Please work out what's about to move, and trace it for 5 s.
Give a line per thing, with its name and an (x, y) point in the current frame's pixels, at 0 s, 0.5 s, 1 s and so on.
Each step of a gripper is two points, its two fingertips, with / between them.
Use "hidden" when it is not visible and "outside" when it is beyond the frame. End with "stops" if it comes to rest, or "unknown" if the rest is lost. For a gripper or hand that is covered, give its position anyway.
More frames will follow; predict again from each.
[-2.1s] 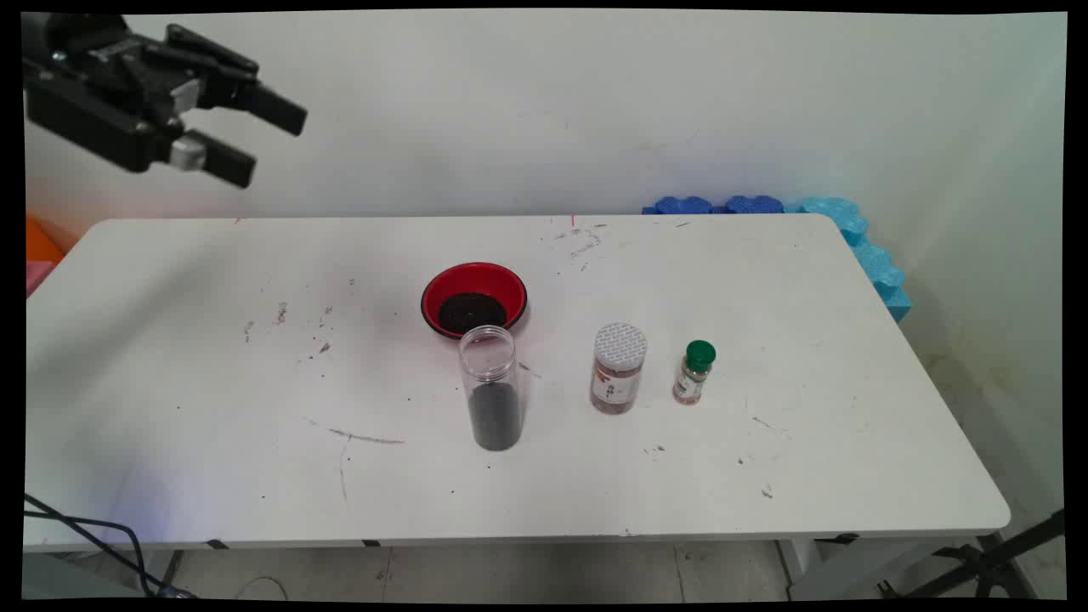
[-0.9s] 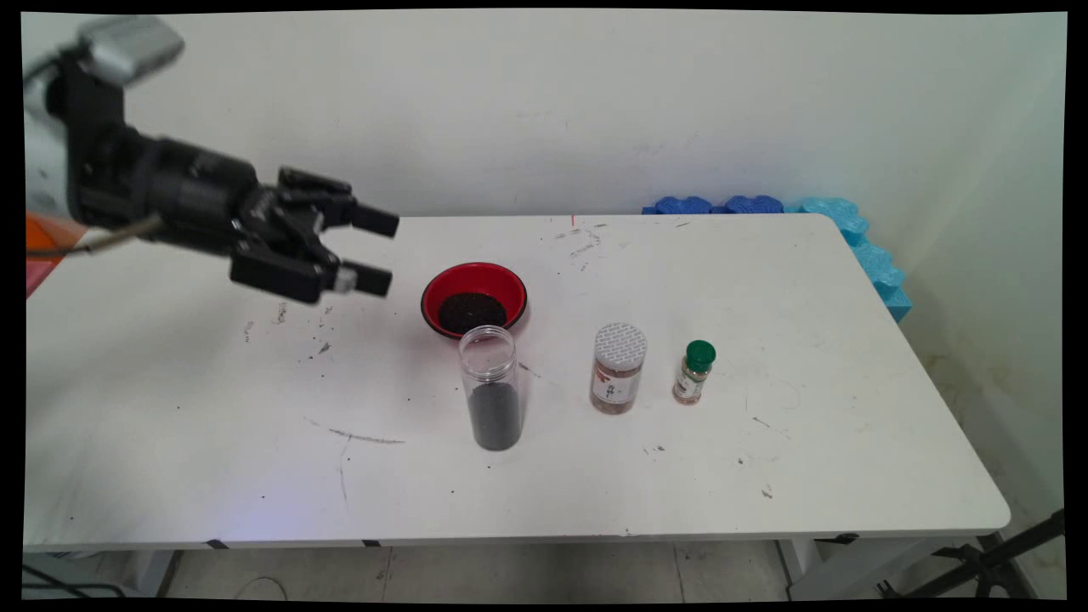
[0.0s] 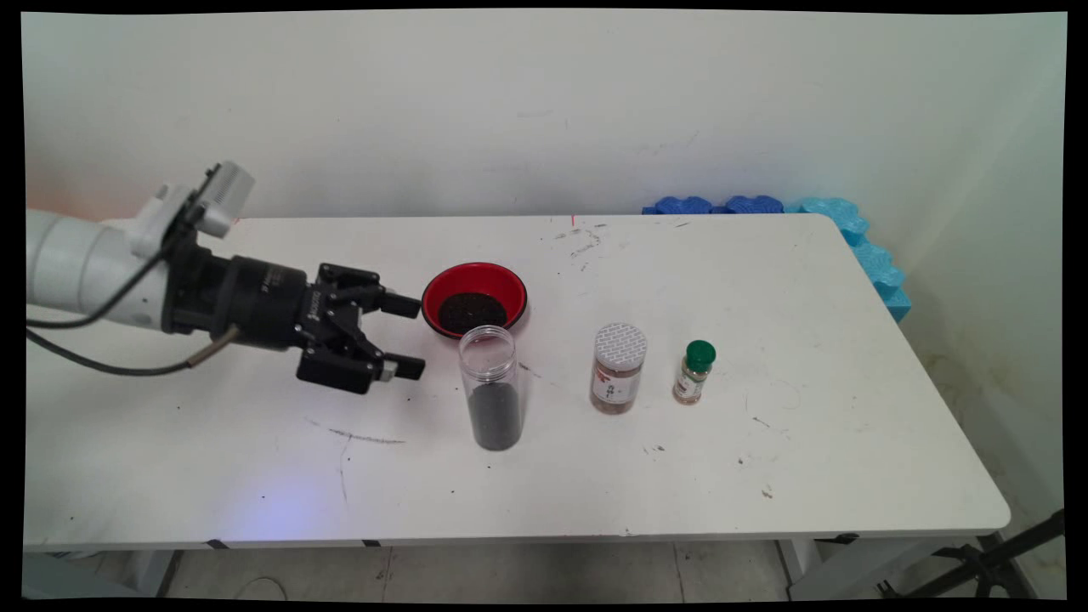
clear jar with black grains: (493, 388) (493, 388) (493, 388) (493, 388) (494, 388) (490, 383) (475, 369) (465, 342) (469, 323) (480, 310) (490, 297)
black robot gripper: (423, 369)/(418, 308) (447, 386)/(439, 325) (468, 392)/(457, 328) (488, 394)/(475, 330) (506, 392)/(494, 337) (512, 382)/(502, 339) (497, 365)/(488, 322) (488, 329)/(481, 293) (492, 297)/(480, 273) (500, 271)/(481, 259) (509, 245)/(483, 245)

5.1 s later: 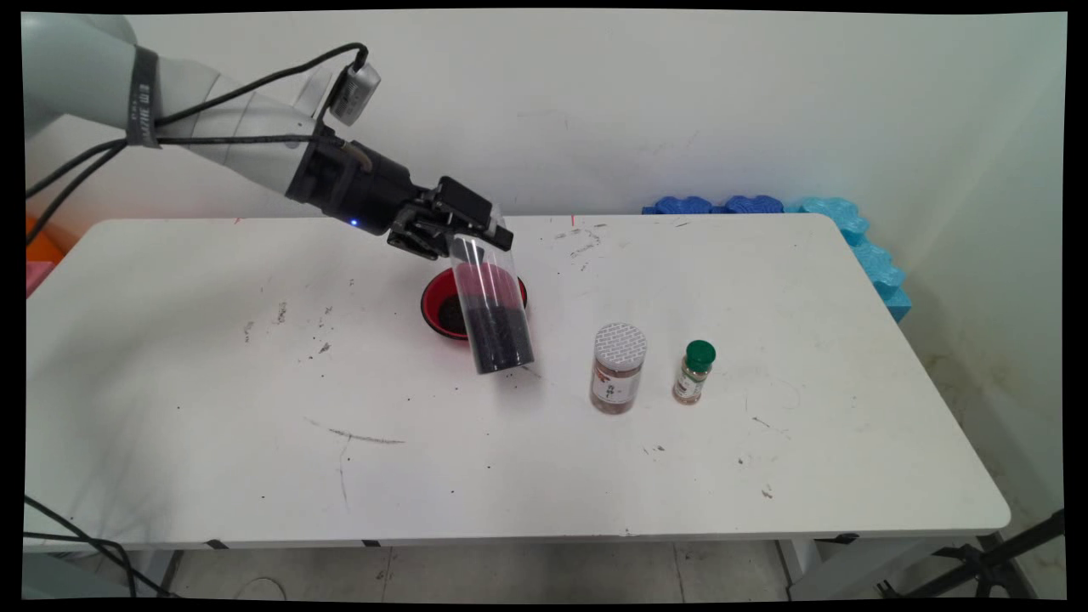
clear jar with black grains: (491, 296) (502, 288) (512, 272) (521, 256) (528, 239) (532, 224) (530, 214) (528, 212) stops
black robot gripper: (510, 241)/(483, 243) (515, 230)/(486, 254) (515, 218)/(488, 256) (517, 208)/(492, 253) (519, 198)/(498, 249) (518, 188)/(503, 243) (512, 183)/(502, 239) (508, 186)/(500, 240) stops

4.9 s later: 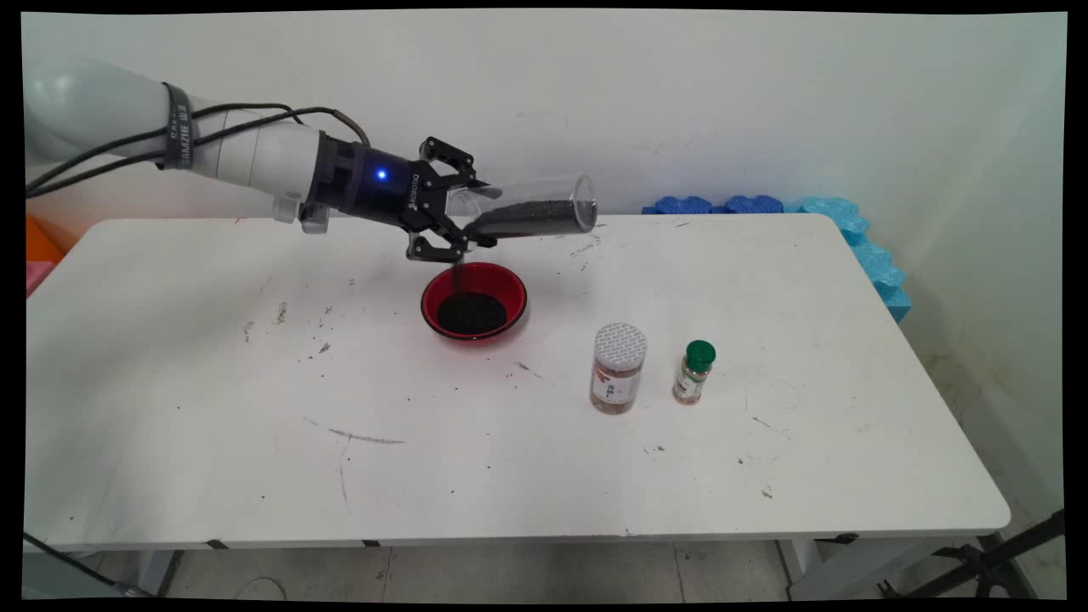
clear jar with black grains: (522, 207) (527, 203) (528, 201) (529, 207) (530, 215) (530, 222) (526, 239) (522, 257) (514, 253) (505, 247) (496, 241)
black robot gripper: (501, 192)/(495, 243) (505, 189)/(500, 240) (508, 187)/(504, 238) (510, 189)/(504, 241) (512, 191)/(504, 243) (513, 194)/(503, 246) (517, 201)/(499, 249) (520, 209)/(495, 251) (520, 206)/(497, 233) (520, 202)/(500, 214) (520, 199)/(503, 194)

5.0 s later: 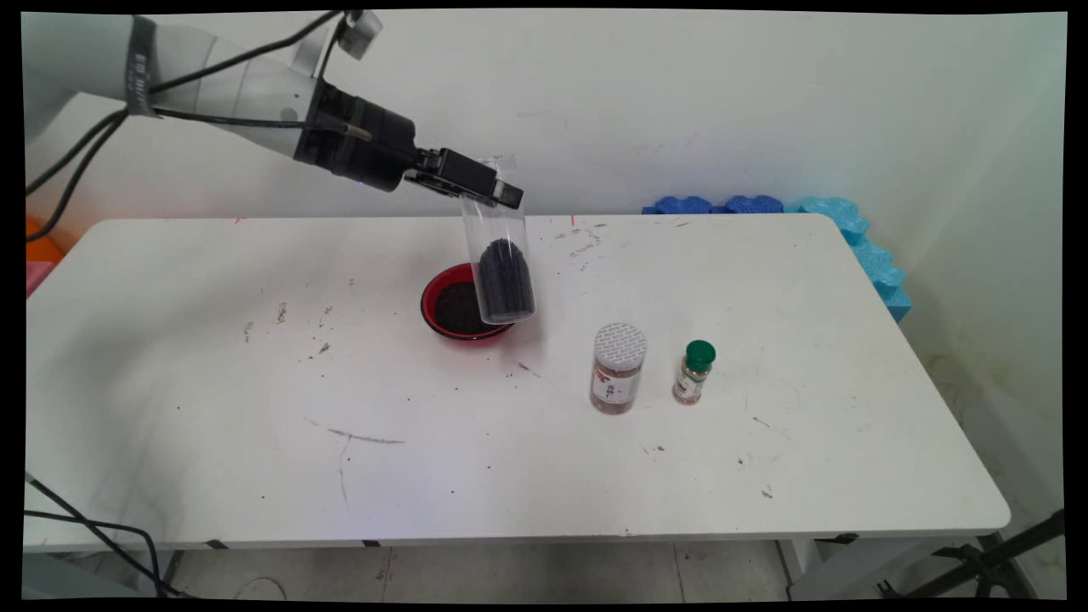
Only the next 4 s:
clear jar with black grains: (496, 241) (492, 239) (488, 236) (485, 243) (482, 272) (484, 308) (484, 339) (484, 362) (482, 377)
black robot gripper: (520, 199)/(503, 194) (515, 209)/(500, 186) (509, 219)/(497, 178) (507, 233)/(496, 184) (504, 264)/(494, 215) (505, 302)/(494, 256) (505, 337)/(495, 293) (505, 361)/(495, 316) (502, 375)/(492, 333)

